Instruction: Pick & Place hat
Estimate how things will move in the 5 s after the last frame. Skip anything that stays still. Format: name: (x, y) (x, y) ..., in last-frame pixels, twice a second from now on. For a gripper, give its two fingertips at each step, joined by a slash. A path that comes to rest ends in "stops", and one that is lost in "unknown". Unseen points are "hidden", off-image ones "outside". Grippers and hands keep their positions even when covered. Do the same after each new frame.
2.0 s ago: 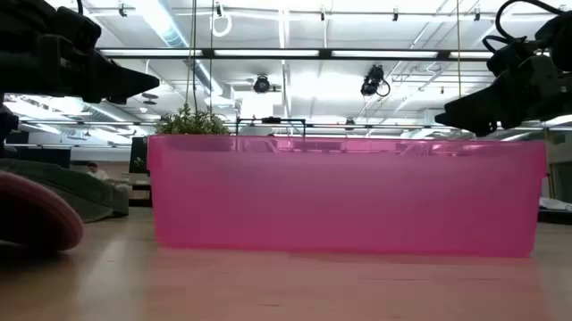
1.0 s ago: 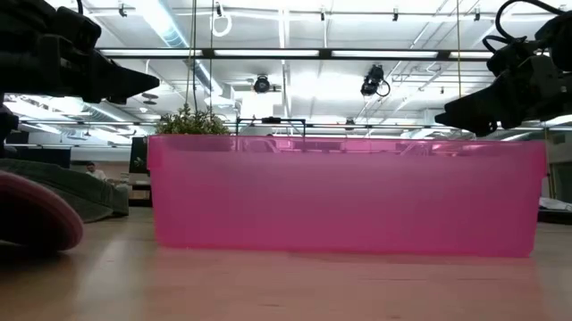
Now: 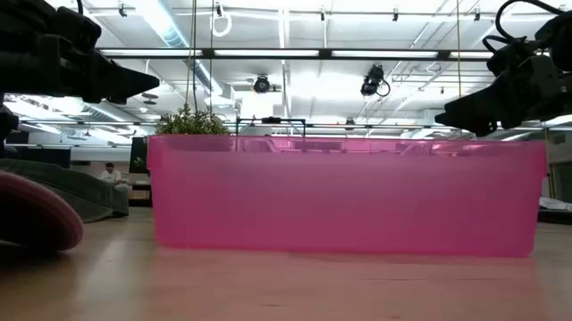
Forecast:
robot's right gripper: (444, 109)/(435, 119) (444, 109)/(435, 119) (444, 109)/(435, 119) (444, 109)/(435, 119) (444, 109)/(435, 119) (444, 109)/(435, 119) (444, 109)/(435, 119) (444, 109)/(435, 119) (444, 109)/(435, 119) (444, 109)/(435, 119) (442, 79)/(432, 91)

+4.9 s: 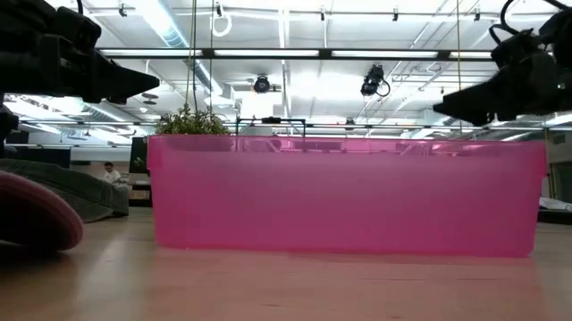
robot's right gripper: (442, 99)/(433, 107) outside/(455, 20) outside outside outside outside outside outside outside outside outside

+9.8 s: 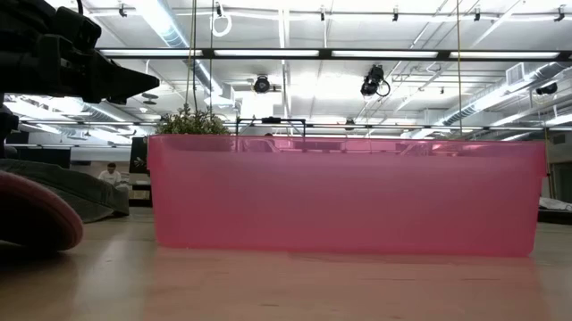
dark baseball cap: hidden hidden hidden hidden hidden hidden hidden hidden (563, 182) (525, 128) (458, 96)
robot's right gripper: outside outside outside outside outside outside outside outside outside (562, 99)/(562, 99) (402, 13)/(402, 13)

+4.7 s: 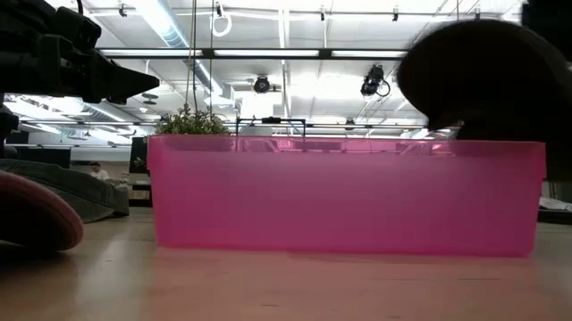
dark baseball cap: (502, 96) (428, 96) (354, 96) (349, 116) (353, 123) (338, 201) stops
robot's right gripper: (504, 69)/(504, 70) outside (342, 58)/(343, 58) (348, 88)/(349, 88) (352, 92)/(355, 94) (346, 103)/(357, 110) (329, 86)/(343, 97) (323, 104)/(337, 113) (320, 113)/(332, 120) (322, 111)/(331, 118) (313, 140)/(323, 144)

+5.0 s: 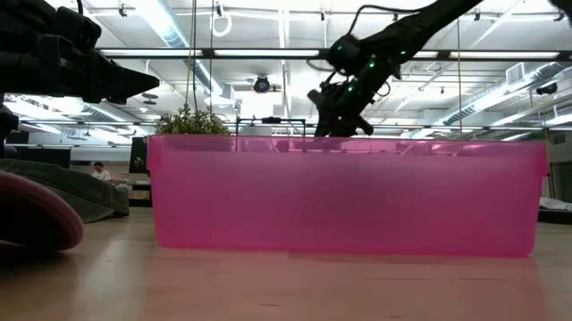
dark baseball cap: (338, 201) (338, 201) (338, 201) (338, 201) (338, 201) (338, 201) (331, 198) (316, 165) (303, 127) (305, 115) (327, 149)
robot's right gripper: (313, 140)/(323, 144) (305, 160)/(316, 165) (305, 182)/(316, 186) (308, 187)/(318, 190) (308, 187)/(316, 189) (305, 193)/(313, 195) (308, 191)/(309, 191) (308, 142)/(308, 142) (312, 104)/(312, 104) (318, 88)/(318, 88) (330, 130)/(330, 130)

